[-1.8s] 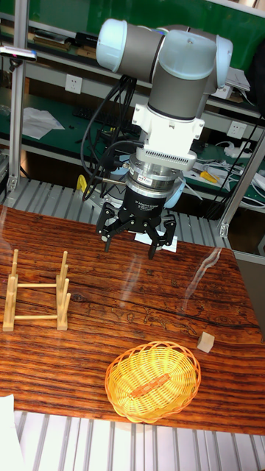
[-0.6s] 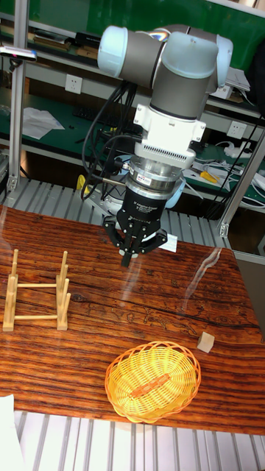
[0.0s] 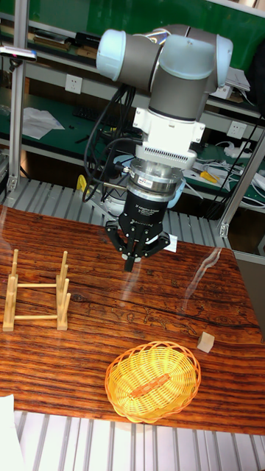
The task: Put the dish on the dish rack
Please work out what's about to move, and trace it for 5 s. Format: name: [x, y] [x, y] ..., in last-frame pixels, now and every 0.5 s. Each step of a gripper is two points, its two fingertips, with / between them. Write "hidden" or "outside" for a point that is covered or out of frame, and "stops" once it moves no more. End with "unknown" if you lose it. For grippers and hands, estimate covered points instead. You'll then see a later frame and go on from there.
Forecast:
black two-finger gripper: [126, 270]/[130, 271] [128, 274]/[131, 274] [129, 277]/[133, 278] [130, 280]/[134, 281] [141, 290]/[144, 290] [146, 297]/[149, 298] [145, 303]/[148, 304] [144, 309]/[147, 309] [143, 317]/[146, 317] [142, 326]/[145, 325] [140, 335]/[144, 334]

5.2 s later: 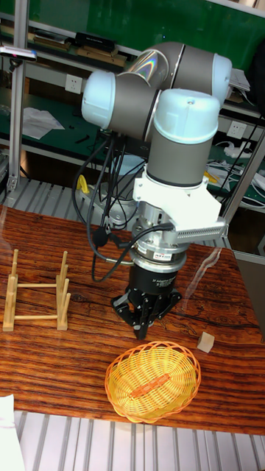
black two-finger gripper: [140, 339]/[143, 338] [132, 346]/[135, 345] [126, 352]/[130, 351] [130, 357]/[133, 356] [131, 361]/[134, 360] [128, 364]/[132, 363] [121, 364]/[125, 363] [122, 367]/[125, 366] [123, 369]/[126, 368] [123, 374]/[127, 372] [124, 384]/[128, 382]

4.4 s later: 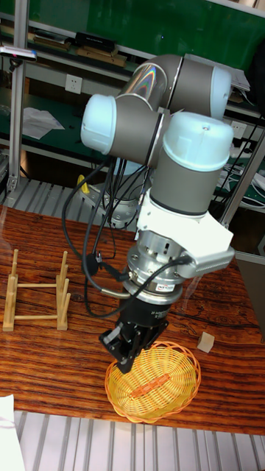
black two-finger gripper: [123, 372]/[126, 370] [124, 382]/[127, 380] [125, 392]/[128, 390] [123, 395]/[130, 389] [118, 393]/[133, 380] [114, 391]/[136, 371] [111, 390]/[133, 370] [109, 393]/[131, 374] [107, 405]/[129, 387] [106, 413]/[127, 396] [108, 416]/[126, 400]

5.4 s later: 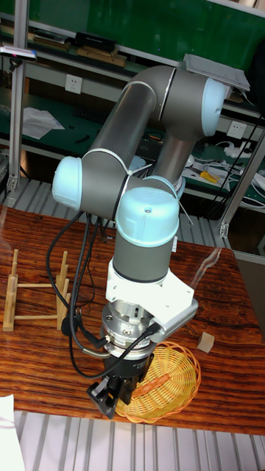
yellow wicker basket: [153, 382] [155, 383] [155, 381] [155, 378] [147, 370] [126, 355] [105, 340] [81, 322] [57, 313] [33, 307] [23, 304]
black two-finger gripper: [109, 417]/[125, 402] [114, 413]/[120, 408] [117, 405]/[120, 401] [120, 394]/[123, 391] [115, 379]/[118, 376] [102, 355]/[105, 352] [88, 331]/[91, 329] [69, 306]/[72, 305] [50, 293]/[53, 293] [31, 284]/[34, 284] [22, 281]/[25, 281]

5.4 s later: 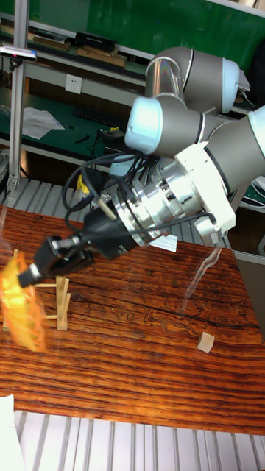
yellow wicker basket: [22, 303] [45, 305] [68, 307] [70, 305] [54, 297] [56, 298] [58, 300] [57, 295] [53, 285] [49, 278] [59, 275]
wooden dish rack: [37, 295] [37, 295] [37, 295] [37, 295] [37, 295] [37, 295] [37, 295] [38, 294] [39, 293] stops
black two-finger gripper: [19, 282]/[22, 282] [39, 286]/[42, 286] [58, 290]/[61, 290] [62, 288]/[65, 288] [52, 280]/[55, 280] [55, 281]/[58, 281] [59, 282]/[61, 282] [57, 276]/[60, 276] [53, 264]/[55, 265] [49, 255]/[52, 257] [62, 250]/[65, 251]

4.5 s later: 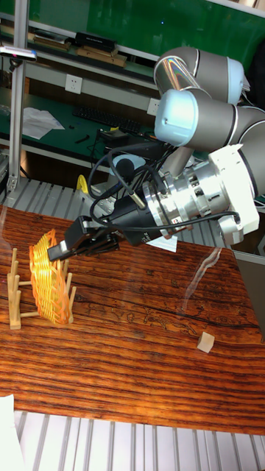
yellow wicker basket: [49, 278] [59, 275] [74, 276] [97, 287] [121, 297] [142, 311] [162, 325] [155, 331] [147, 337] [142, 342] [139, 345]
black two-finger gripper: [49, 255]/[52, 257] [62, 250]/[65, 251] [77, 252]/[80, 252] [95, 263]/[98, 264] [114, 275]/[116, 275] [128, 292]/[131, 291] [142, 310]/[145, 309] [133, 320]/[139, 317] [129, 331]/[137, 323] [135, 340]/[143, 324] [143, 346]/[150, 324]

